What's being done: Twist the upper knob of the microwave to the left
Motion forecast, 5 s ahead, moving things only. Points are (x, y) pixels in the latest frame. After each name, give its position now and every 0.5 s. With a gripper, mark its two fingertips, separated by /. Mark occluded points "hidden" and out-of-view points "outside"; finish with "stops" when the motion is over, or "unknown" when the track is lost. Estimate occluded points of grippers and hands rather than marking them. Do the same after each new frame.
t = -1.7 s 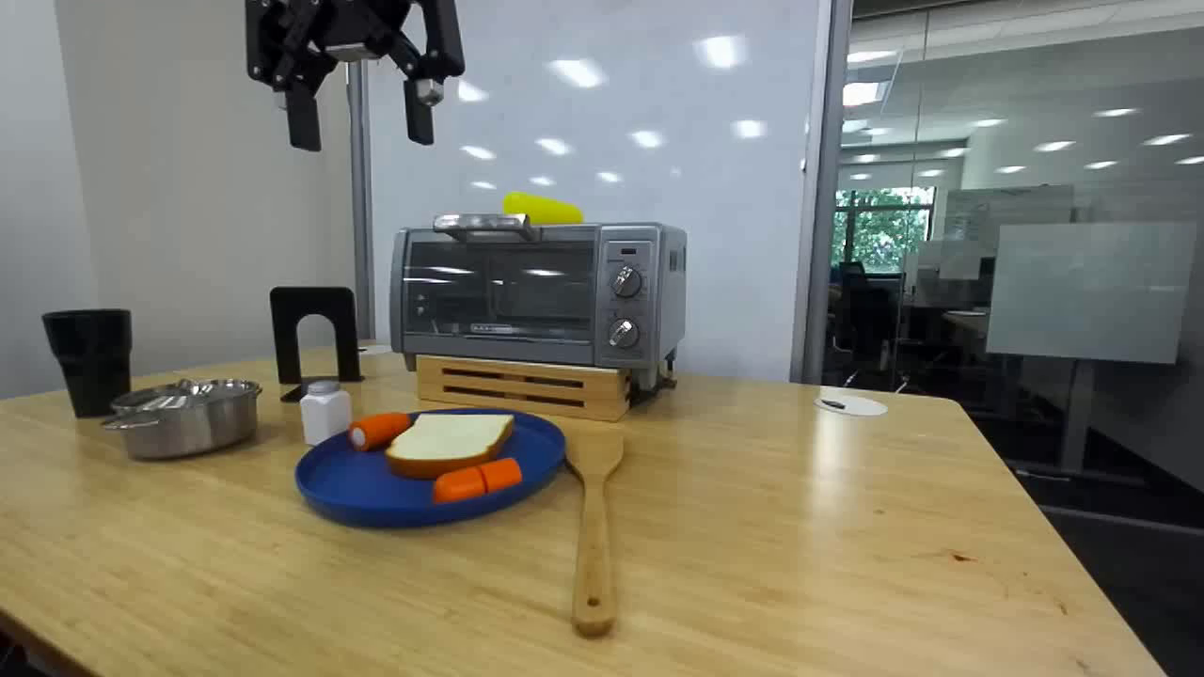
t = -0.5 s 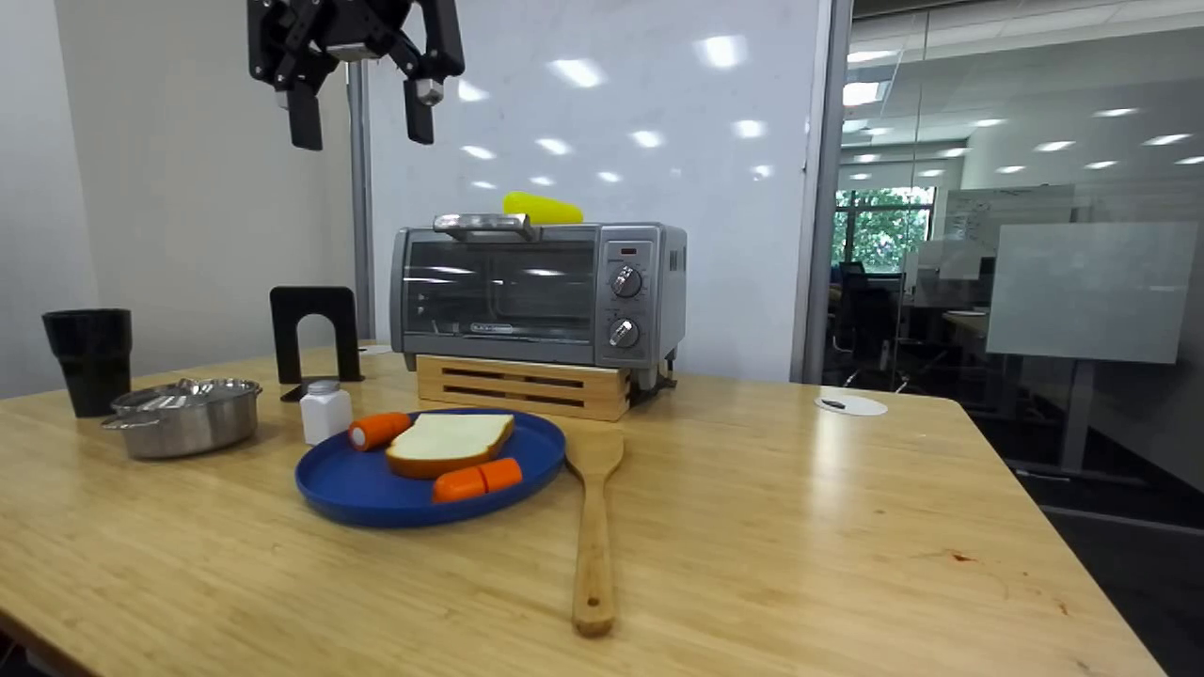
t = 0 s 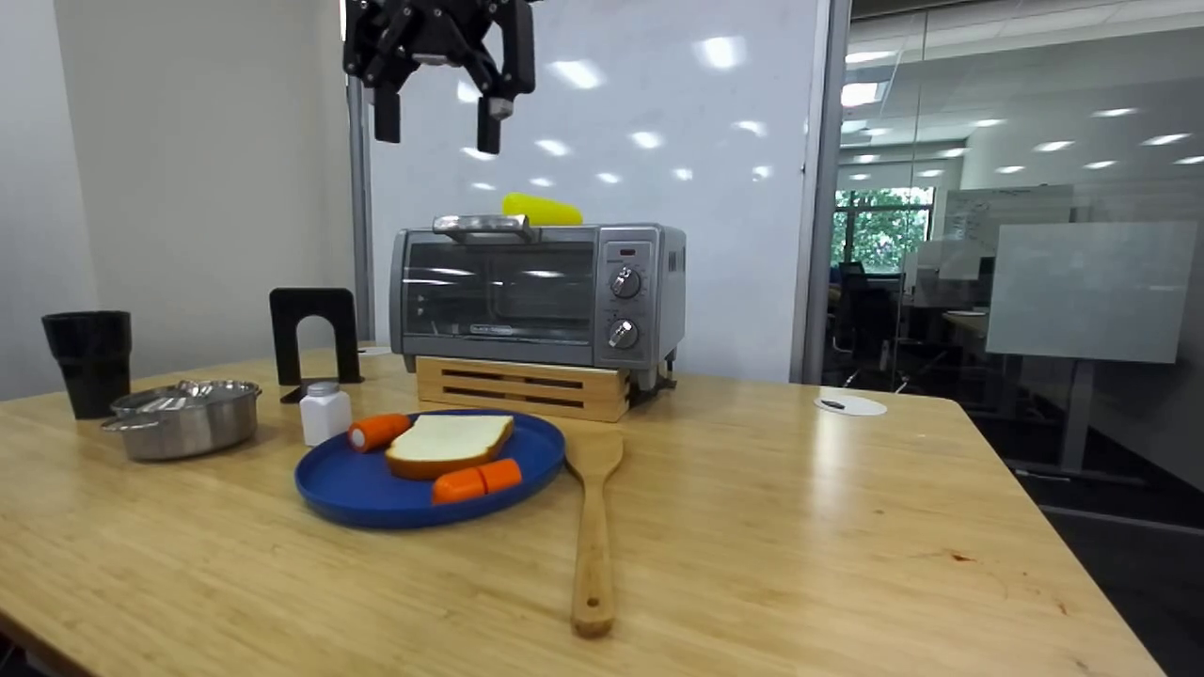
gripper: (490, 151)/(395, 142) (543, 192)/(458, 164) (591, 232)/(509, 192) (635, 248)/(555, 213) (635, 248)/(556, 212) (635, 260)/(558, 224) (645, 279)/(573, 246) (647, 283)/(579, 253) (654, 299)/(588, 270) (657, 298)/(593, 270) (642, 297)/(599, 279)

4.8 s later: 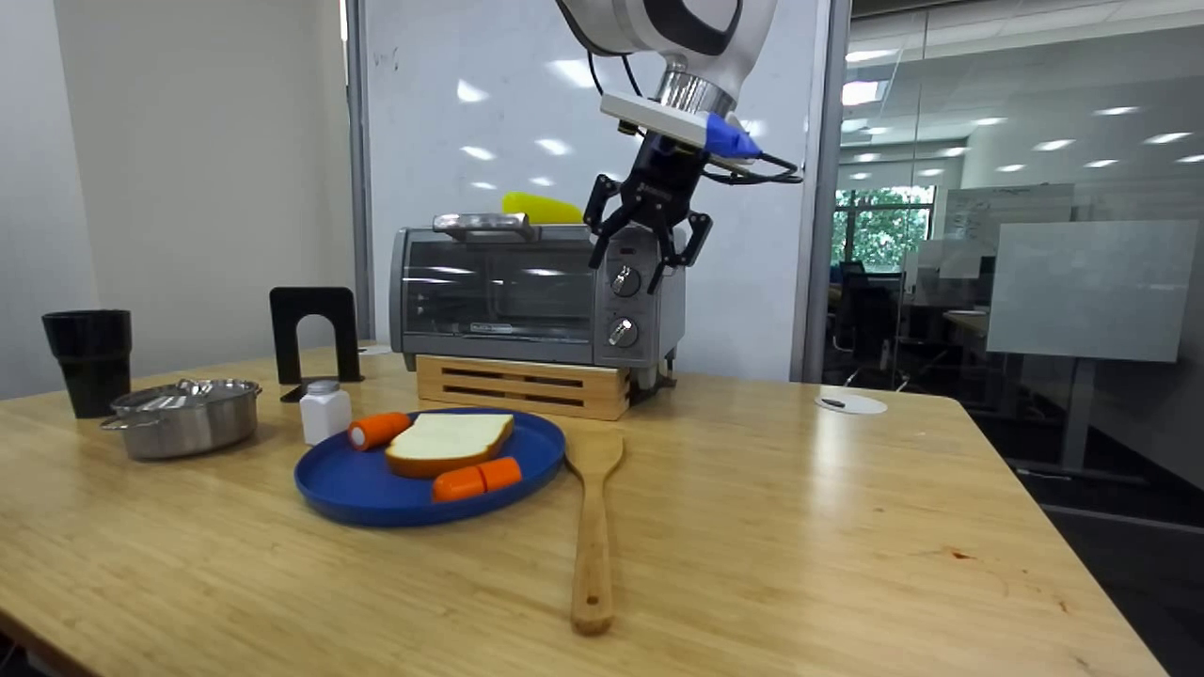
gripper: (651, 296)/(595, 273) (639, 299)/(597, 281) (639, 302)/(599, 285) (637, 305)/(605, 293) (634, 297)/(608, 287) (630, 295)/(611, 288) (630, 294)/(615, 291) (639, 293)/(617, 292) (638, 294)/(618, 295) (648, 295)/(628, 299) (649, 295)/(632, 300)

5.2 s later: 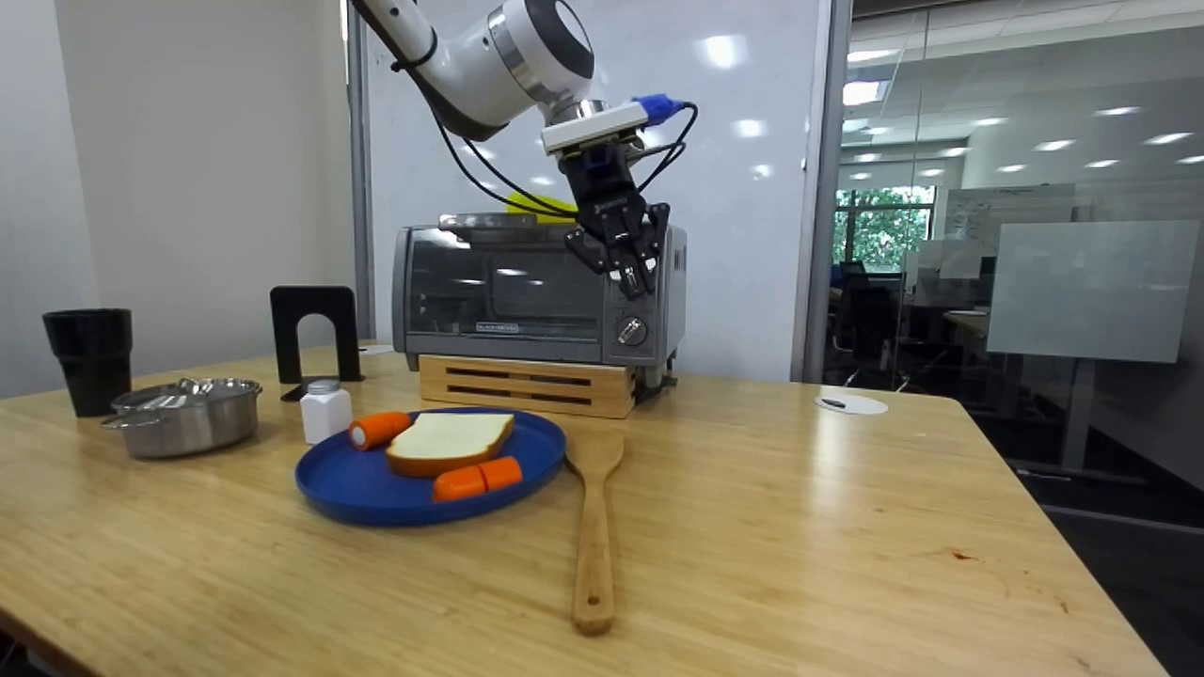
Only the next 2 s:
gripper: (650, 294)/(633, 300) (651, 294)/(634, 301) (660, 270)/(626, 286) (646, 226)/(571, 252) (565, 153)/(470, 173)

